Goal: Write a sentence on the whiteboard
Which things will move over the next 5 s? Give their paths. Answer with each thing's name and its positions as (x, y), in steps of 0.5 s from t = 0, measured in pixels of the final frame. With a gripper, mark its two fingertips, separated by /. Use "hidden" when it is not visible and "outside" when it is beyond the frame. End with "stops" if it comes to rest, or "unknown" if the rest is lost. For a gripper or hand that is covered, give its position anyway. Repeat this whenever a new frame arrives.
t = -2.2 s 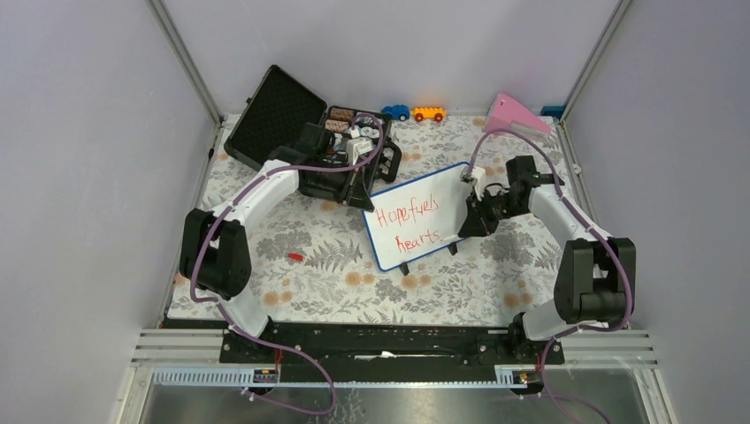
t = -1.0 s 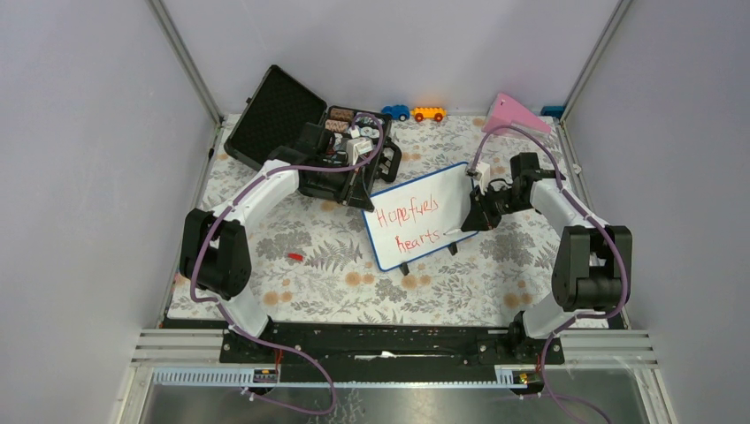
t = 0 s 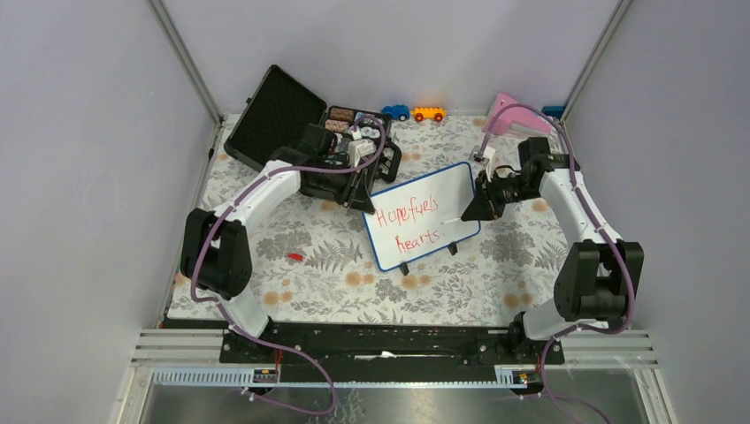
white marker pen: (465, 218) (458, 215) (451, 212) (448, 211) (451, 206) (457, 198) (460, 195) (461, 193) (460, 192) (454, 179) (427, 144)
red marker cap: (295, 257) (295, 257) (295, 257) (295, 257) hidden hidden hidden hidden hidden (311, 225) (321, 140)
robot's left gripper: (373, 208)/(375, 210) (349, 184)/(360, 194) (285, 209)/(294, 224) (287, 250)/(288, 265) (298, 252)/(296, 262) (301, 254)/(298, 264) (303, 258)/(302, 262) (302, 253)/(300, 262) (296, 258)/(296, 261) (320, 223)/(321, 224) (317, 128)/(318, 128)
robot's right gripper: (462, 218)/(462, 216) (458, 214)/(458, 213) (447, 213)/(448, 211) (445, 210)/(445, 208) (447, 204)/(448, 203) (455, 197)/(456, 196) (457, 195)/(458, 194) (458, 192)/(458, 191) (458, 192)/(458, 191) (452, 180)/(453, 179) (423, 143)/(423, 142)

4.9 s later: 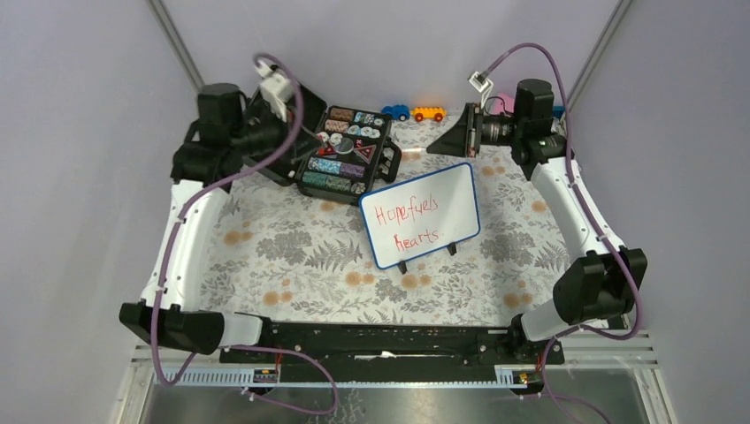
white marker pen: (430, 150) (408, 108) (351, 130) (343, 133) (340, 134) (338, 136) (336, 137) (326, 139) (320, 139) (352, 117) (381, 140)
red marker cap: (322, 145) (311, 107) (308, 118) (307, 127) (308, 129) (309, 130) (311, 131) (305, 130) (301, 129) (333, 110) (360, 140)
robot's left gripper: (321, 140)/(322, 140) (304, 100)/(304, 99) (302, 114)/(301, 113) (300, 125)/(299, 124) (300, 125)/(299, 124) (301, 126)/(301, 125) (305, 128)/(305, 127) (302, 128)/(302, 126) (300, 128)/(300, 126) (292, 140)/(280, 110) (295, 127)/(301, 130)
robot's right gripper: (426, 149)/(426, 148) (405, 106)/(405, 106) (348, 126)/(350, 125) (338, 130)/(340, 129) (334, 136)/(336, 134) (334, 133)/(336, 132) (333, 134)/(335, 133) (316, 136)/(318, 134) (309, 137)/(311, 134) (341, 114)/(343, 112) (388, 132)/(389, 132)

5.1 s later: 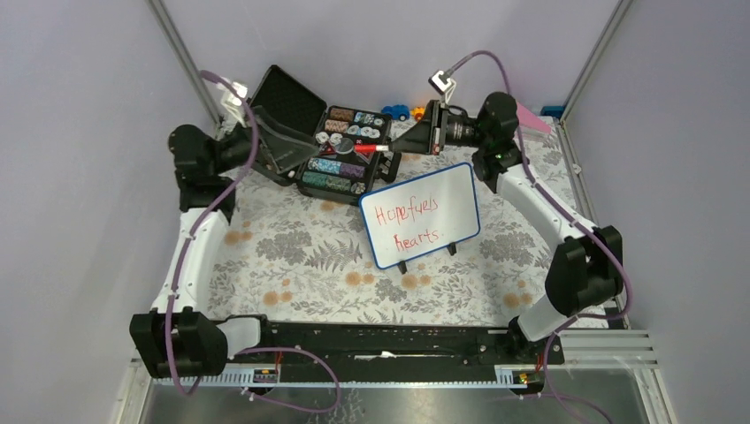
white marker pen: (387, 148) (391, 164) (388, 173) (390, 177) (390, 178) (385, 182) (448, 165) (512, 167) (521, 214) (513, 230) (510, 236)
red marker cap: (364, 149) (368, 166) (366, 175) (367, 180) (366, 181) (363, 186) (427, 164) (494, 162) (505, 211) (503, 218) (504, 220)
robot's left gripper: (313, 137)/(317, 146) (354, 161)/(357, 173) (361, 176)/(363, 184) (363, 183)/(363, 183) (364, 184)/(364, 185) (364, 187)/(364, 188) (332, 156)/(339, 167) (300, 160)/(316, 163) (297, 170)/(316, 173) stops
robot's right gripper: (388, 146)/(388, 146) (391, 162)/(391, 162) (389, 169)/(388, 170) (386, 176)/(386, 177) (384, 177)/(384, 178) (382, 181)/(382, 182) (442, 141)/(442, 142) (510, 174)/(511, 175) (515, 213)/(517, 213) (512, 226)/(515, 226) (507, 237)/(514, 237)

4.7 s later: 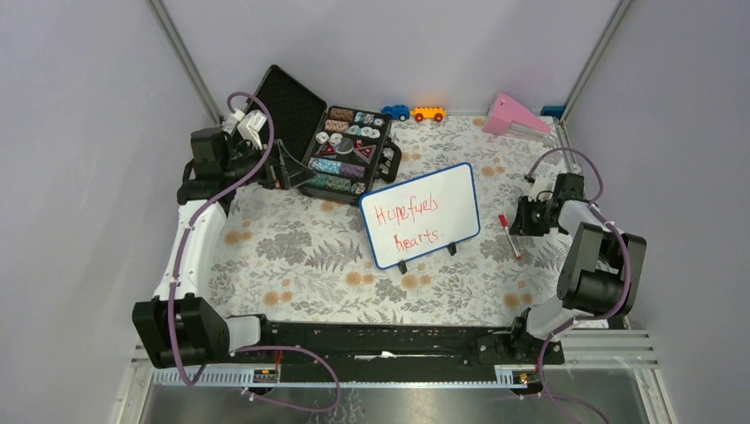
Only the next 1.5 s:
robot's left gripper: (296, 170)/(315, 172) (294, 173)/(314, 173) (247, 171)/(272, 168) (219, 202)/(244, 195)
robot's right gripper: (510, 232)/(514, 232) (504, 227)/(518, 227) (510, 171)/(537, 169) (520, 182)/(545, 185)

